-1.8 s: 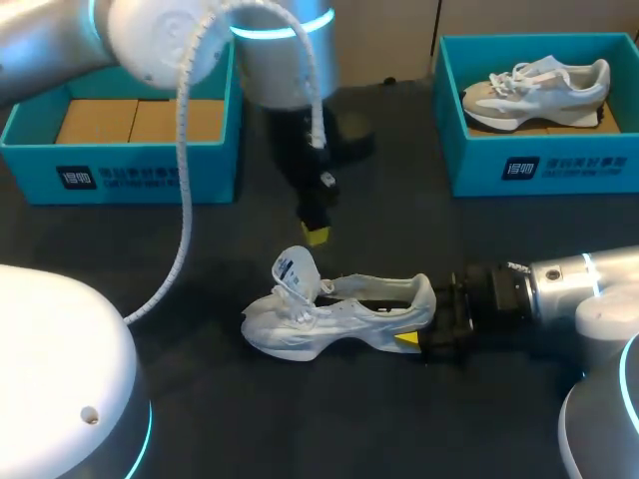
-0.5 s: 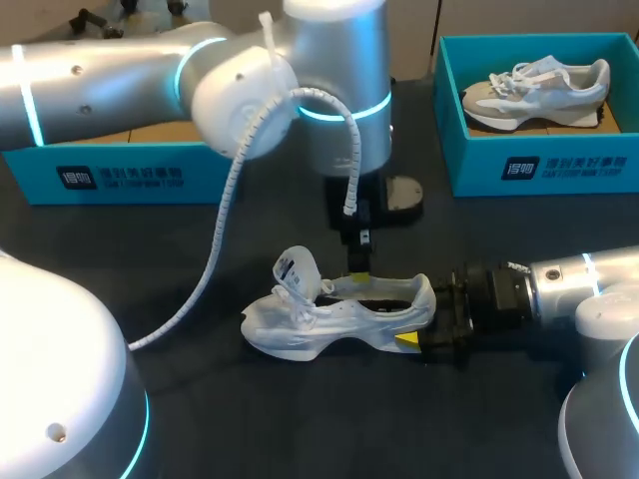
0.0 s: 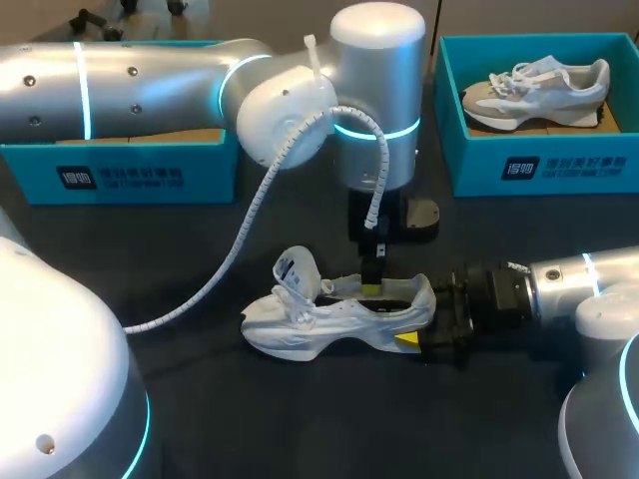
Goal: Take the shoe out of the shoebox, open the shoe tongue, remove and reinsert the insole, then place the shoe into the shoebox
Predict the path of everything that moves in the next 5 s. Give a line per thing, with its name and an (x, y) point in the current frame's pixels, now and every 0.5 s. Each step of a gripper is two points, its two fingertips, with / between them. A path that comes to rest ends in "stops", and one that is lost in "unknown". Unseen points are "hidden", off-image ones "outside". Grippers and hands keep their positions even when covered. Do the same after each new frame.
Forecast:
robot's left gripper: (371, 292)/(371, 292) (364, 302)/(364, 302) (362, 312)/(362, 312) (370, 316)/(370, 316) (355, 323)/(355, 324) (347, 320)/(346, 331) (359, 318)/(358, 337) (360, 312)/(360, 325) (363, 312)/(364, 316) (358, 302)/(358, 304) (353, 296)/(353, 297)

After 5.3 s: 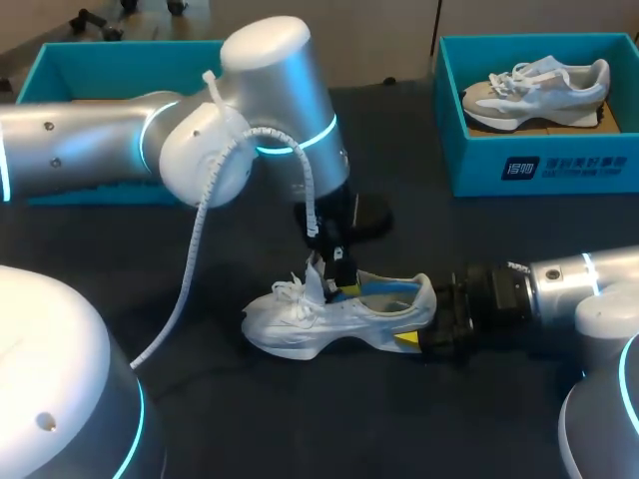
robot's left gripper: (353, 292)/(353, 293) (356, 294)/(356, 295) (363, 282)/(364, 301) (368, 290)/(368, 312) (373, 286)/(374, 301) (385, 283)/(385, 284) (375, 262)/(376, 281) (377, 266)/(377, 283) (382, 274)/(382, 291) (390, 279)/(390, 280) (390, 274)/(390, 275)

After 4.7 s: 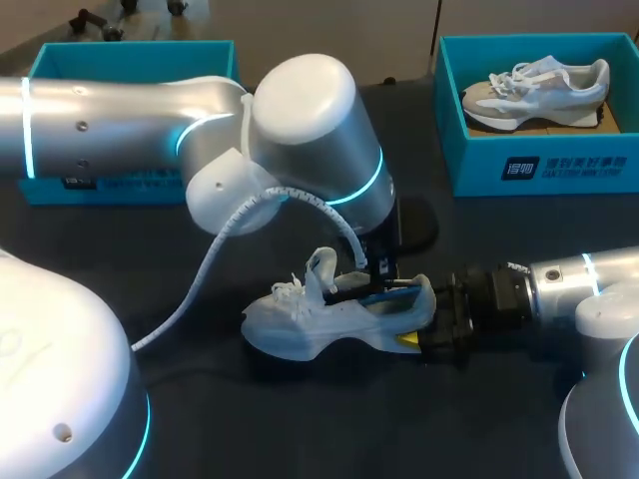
robot's left gripper: (392, 276)/(392, 277) (385, 276)/(385, 277) (375, 276)/(376, 289) (371, 279)/(373, 303) (371, 288)/(374, 313) (376, 292)/(381, 317) (388, 298)/(394, 321) (391, 292)/(399, 313) (391, 286)/(399, 306) (394, 286)/(401, 304) (399, 290)/(400, 294)

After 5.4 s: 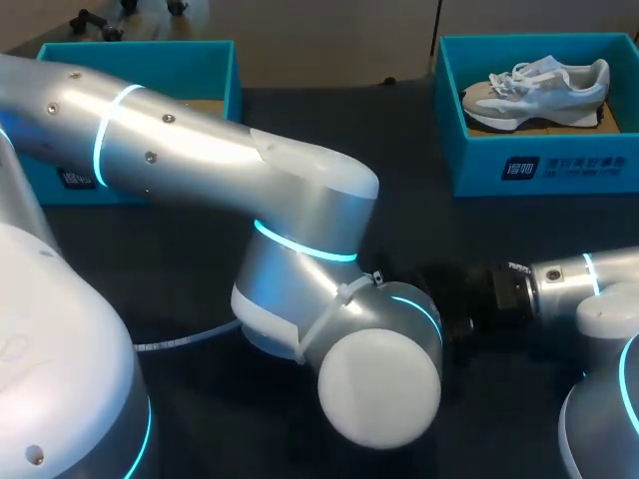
robot's left gripper: (406, 282)/(408, 285) (417, 275)/(418, 278) (421, 271)/(427, 281) (414, 275)/(425, 296) (393, 279)/(405, 302) (383, 288)/(394, 310) (383, 291)/(394, 313) (385, 290)/(397, 311) (387, 282)/(400, 303) (391, 279)/(402, 298) (391, 278)/(400, 295)

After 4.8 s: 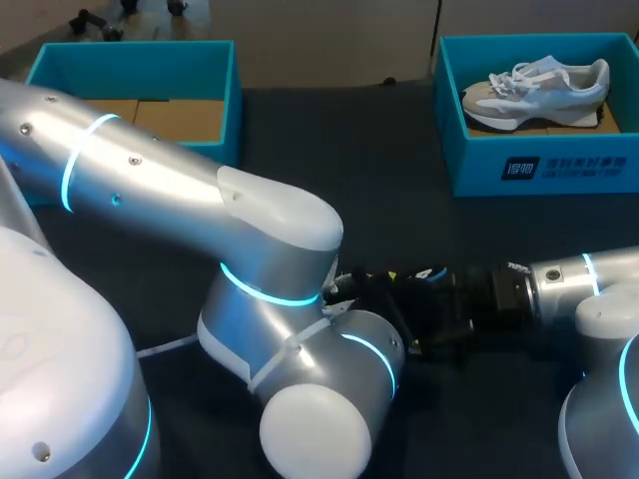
blue insole: (360, 298) (361, 296) (364, 292) (375, 279) (387, 265) (406, 243) (415, 216) (419, 183) (389, 180) (385, 133) (358, 107)
robot's left gripper: (391, 279)/(401, 297) (393, 282)/(395, 285) (397, 279)/(399, 282) (404, 265)/(406, 268) (424, 242)/(426, 245) (448, 213)/(450, 216) (459, 185)/(461, 187) (456, 146)/(457, 147) (424, 144)/(426, 146) (412, 90)/(413, 91) (373, 52)/(373, 53)

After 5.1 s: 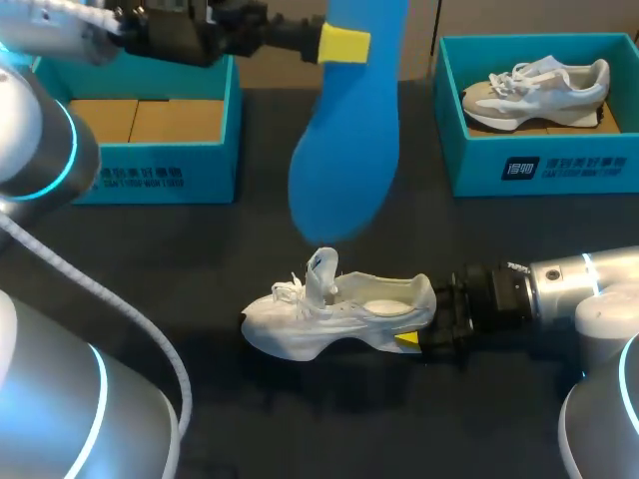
blue insole: (351, 103) (343, 94) (331, 91) (313, 105) (313, 108) stops
robot's left gripper: (366, 46)/(366, 47) (365, 19)/(364, 19) (338, 28)/(338, 29) (326, 41)/(325, 42) stops
robot's right gripper: (396, 337)/(395, 300) (396, 337)/(395, 300) (396, 337)/(395, 300) (396, 337)/(395, 300) (396, 337)/(395, 300) (400, 341)/(398, 297) (418, 337)/(415, 293) (426, 323)/(423, 280) (414, 320)/(414, 276) (400, 321)/(401, 277) (405, 319)/(406, 273)

